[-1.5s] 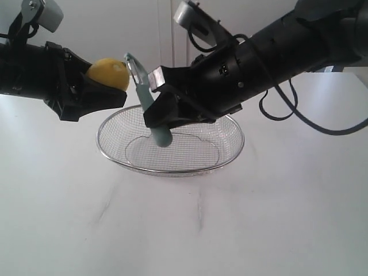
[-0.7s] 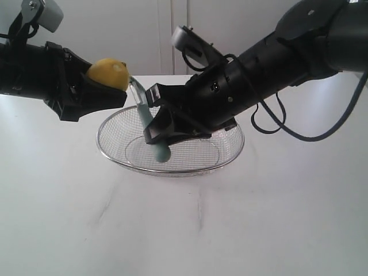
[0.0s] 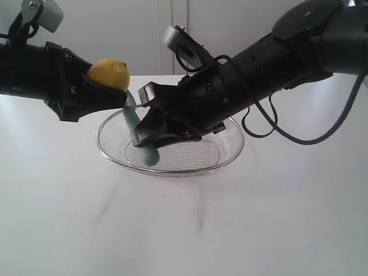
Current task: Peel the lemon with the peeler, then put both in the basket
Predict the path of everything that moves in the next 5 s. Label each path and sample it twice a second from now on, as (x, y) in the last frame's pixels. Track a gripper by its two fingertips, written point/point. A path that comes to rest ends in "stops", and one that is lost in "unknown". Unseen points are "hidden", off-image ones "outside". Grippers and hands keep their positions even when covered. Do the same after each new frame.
teal peeler: (139, 125) (141, 122) (142, 118) (147, 98) (150, 89) (149, 111) (150, 117) (151, 99) (158, 90) (150, 109) (150, 104)
robot's right gripper: (132, 140)/(146, 143) (138, 106)/(153, 109) (142, 113)/(157, 116) (146, 107)/(161, 110) (159, 89)/(174, 92) (158, 123)/(173, 126) (149, 123)/(164, 126) (151, 103)/(166, 106) (161, 81)/(176, 84) (154, 121)/(169, 124) (148, 109)/(164, 113)

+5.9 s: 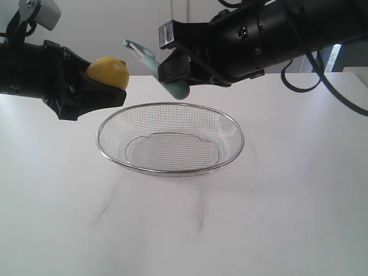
teal peeler: (157, 70) (174, 75) (186, 99) (194, 117) (197, 136) (196, 139) (188, 143) (180, 147) (175, 150) stops
robot's right gripper: (159, 75)/(174, 79) (175, 82)/(190, 83) (188, 105)/(203, 102) (196, 125)/(208, 120) (200, 145)/(209, 137) (199, 147)/(210, 139) (198, 149)/(211, 138) (198, 132)/(212, 123) (210, 130)/(216, 127) (219, 127)/(219, 127) (232, 151)/(232, 151)

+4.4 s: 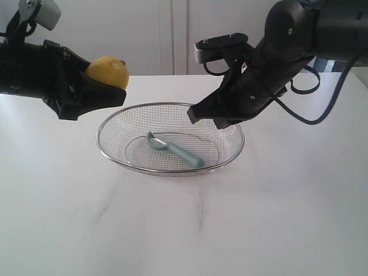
yellow lemon: (107, 75) (107, 75) (107, 75) (107, 75) (107, 75) (107, 75) (107, 75) (105, 77) (89, 82) (94, 94) (118, 111)
robot's left gripper: (110, 79)/(127, 96) (110, 79)/(127, 96) (110, 79)/(127, 96) (110, 79)/(127, 96) (110, 79)/(127, 96) (110, 79)/(127, 96) (110, 79)/(127, 96) (109, 81)/(127, 94) (79, 82)/(102, 93) (86, 105)/(111, 117) (110, 110)/(134, 125)
robot's right gripper: (218, 125)/(218, 125) (229, 146)/(229, 146) (253, 158)/(254, 158) (293, 151)/(293, 151) (329, 148)/(329, 148) (333, 146)/(333, 146) (325, 129)/(325, 129) (323, 123)/(323, 123) stops

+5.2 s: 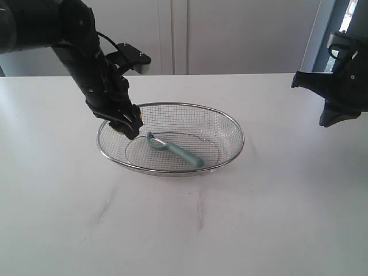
yellow lemon: (128, 117) hidden hidden hidden (139, 142) (149, 141) stops
robot's left gripper: (115, 118)/(138, 134) (117, 135)/(138, 150) (126, 135)/(147, 150) (130, 132)/(151, 146) (128, 132)/(154, 149) (126, 117)/(146, 130) (130, 120)/(132, 121) (108, 127)/(110, 127) (65, 132)/(67, 132) (47, 140)/(49, 140) (28, 133)/(30, 133)

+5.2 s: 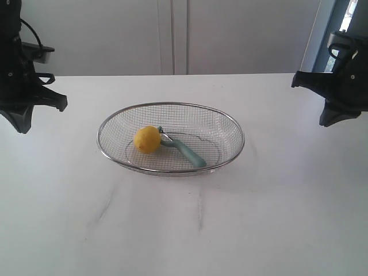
robot's left gripper: (24, 129)/(27, 129) (17, 150)/(20, 151) (9, 137)/(12, 137) outside outside outside outside outside outside outside outside

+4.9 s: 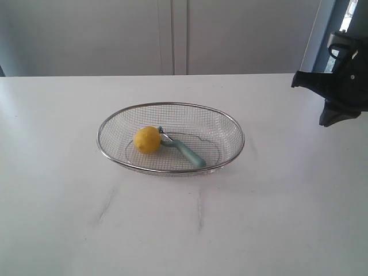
robot's right gripper: (323, 123)/(323, 123) (323, 123)/(323, 123) (323, 123)/(323, 123) (323, 123)/(323, 123) (332, 102)/(332, 102) outside outside outside outside outside outside

